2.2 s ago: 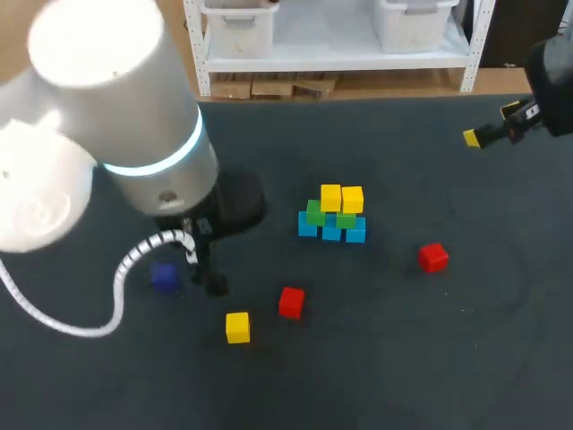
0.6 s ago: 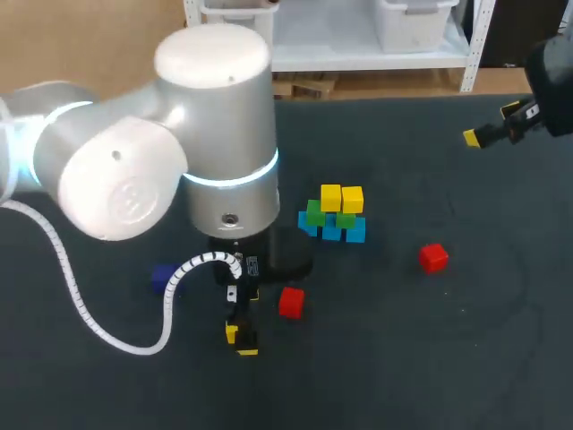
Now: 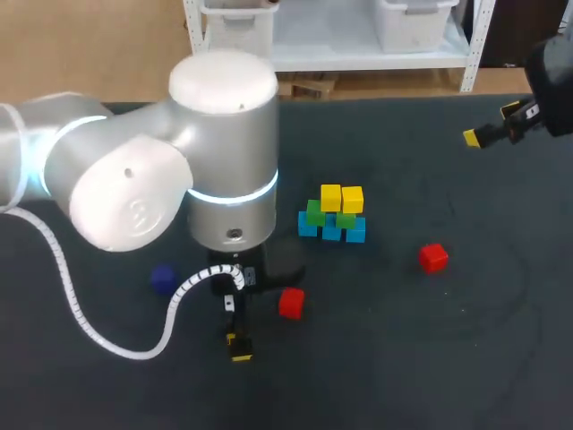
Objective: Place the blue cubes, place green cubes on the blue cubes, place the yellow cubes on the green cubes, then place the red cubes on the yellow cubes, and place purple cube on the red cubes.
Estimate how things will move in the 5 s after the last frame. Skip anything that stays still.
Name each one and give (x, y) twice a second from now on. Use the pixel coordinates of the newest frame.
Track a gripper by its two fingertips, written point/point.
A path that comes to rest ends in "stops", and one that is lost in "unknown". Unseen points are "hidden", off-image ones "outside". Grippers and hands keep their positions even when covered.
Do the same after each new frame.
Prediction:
yellow cube: (238, 330) (241, 331) (242, 331) (243, 332) (243, 322) (240, 268) (242, 220) (267, 196) (288, 192) (300, 196) (308, 199)
robot's left gripper: (237, 305)/(241, 355) (230, 320)/(232, 348) (235, 322)/(235, 355) (240, 311)/(241, 357) (238, 319)/(239, 337) (226, 262)/(226, 279) (236, 205)/(235, 221) (267, 185)/(266, 199) (290, 179)/(289, 192) (302, 188)/(301, 201) (305, 188)/(304, 202)

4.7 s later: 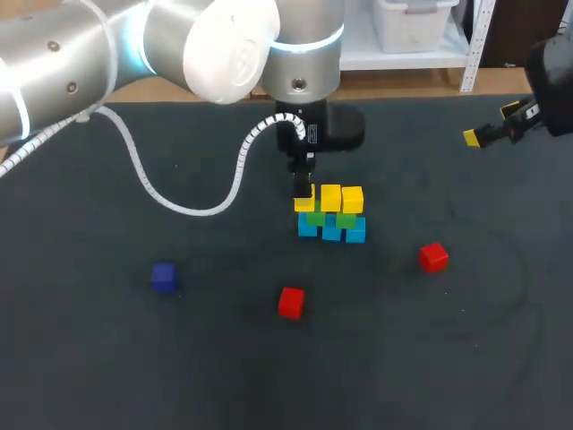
robot's left gripper: (303, 188)/(303, 201) (309, 188)/(308, 202) (310, 189)/(310, 202) (311, 186)/(311, 200) (310, 188)/(310, 201) (311, 179)/(311, 213) (296, 180)/(297, 220) (291, 216)/(283, 259) (291, 259)/(278, 308) (300, 273)/(288, 321) (295, 288)/(292, 304)

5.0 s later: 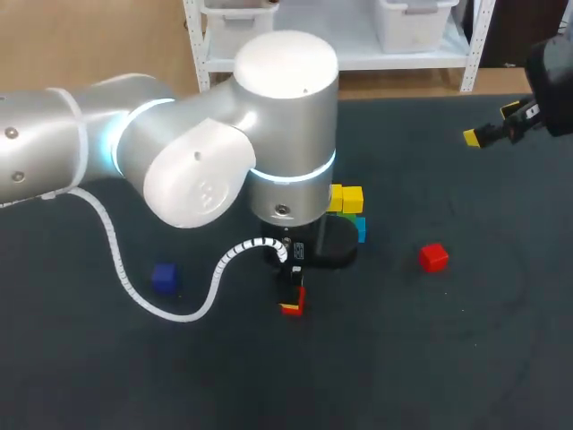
red cube: (293, 300) (274, 251) (274, 213) (298, 197) (309, 188) (316, 182) (321, 181) stops
robot's left gripper: (295, 288)/(292, 304) (283, 253)/(280, 269) (275, 198)/(272, 214) (298, 182)/(297, 197) (311, 175)/(310, 190) (320, 168)/(318, 182) (322, 169)/(321, 182) (324, 170)/(322, 184) (324, 167)/(321, 187) (306, 149)/(304, 191) (251, 146)/(256, 195)

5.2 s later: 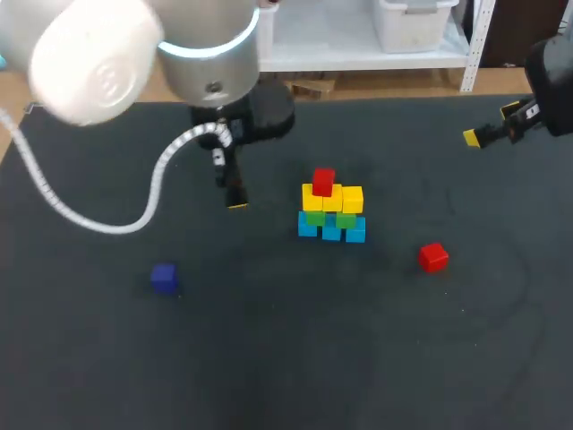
robot's left gripper: (228, 150)/(236, 201) (178, 144)/(195, 199) (166, 120)/(194, 174) (166, 121)/(192, 175) (171, 119)/(197, 172) (154, 116)/(194, 160) (161, 104)/(204, 149) stops
robot's right gripper: (469, 139)/(504, 116) (469, 139)/(504, 116) (469, 139)/(504, 116) (469, 139)/(504, 116) (469, 139)/(504, 116) (469, 139)/(504, 116) (469, 139)/(504, 116) (469, 139)/(504, 116) (469, 139)/(504, 116) (463, 160)/(496, 135) (451, 204)/(479, 169)

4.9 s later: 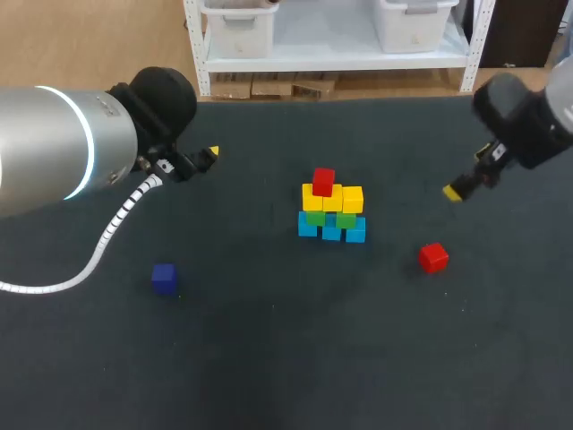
red cube: (433, 258) (433, 258) (433, 258) (433, 258) (433, 258) (434, 258) (437, 258) (436, 259) (434, 259) (433, 254) (414, 223)
robot's right gripper: (451, 195)/(481, 162) (432, 245)/(446, 199) (429, 259)/(435, 211) (442, 279)/(427, 230) (446, 292)/(422, 247) (443, 287)/(422, 245) (437, 270)/(430, 255) (440, 268)/(431, 247) (442, 276)/(429, 240) (440, 263)/(434, 246) (431, 219)/(428, 203)

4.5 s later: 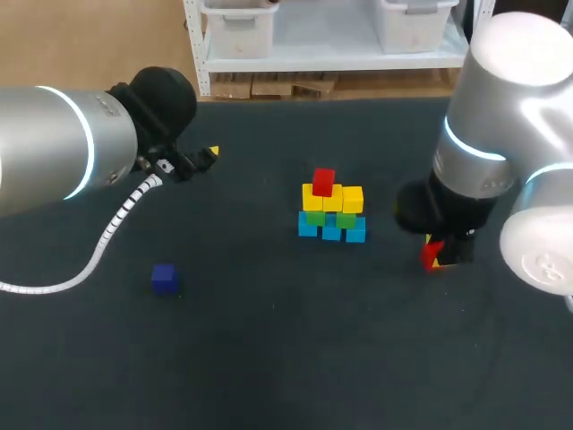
red cube: (434, 256) (416, 225) (397, 194) (372, 181) (356, 185) (349, 185) stops
robot's right gripper: (439, 263)/(434, 247) (433, 224)/(430, 208) (406, 191)/(403, 175) (376, 187)/(374, 170) (360, 193)/(358, 177) (353, 192)/(351, 176) (349, 190)/(347, 175) (347, 189)/(345, 174) (348, 195)/(345, 168) (348, 196)/(345, 162) (348, 190)/(346, 169)

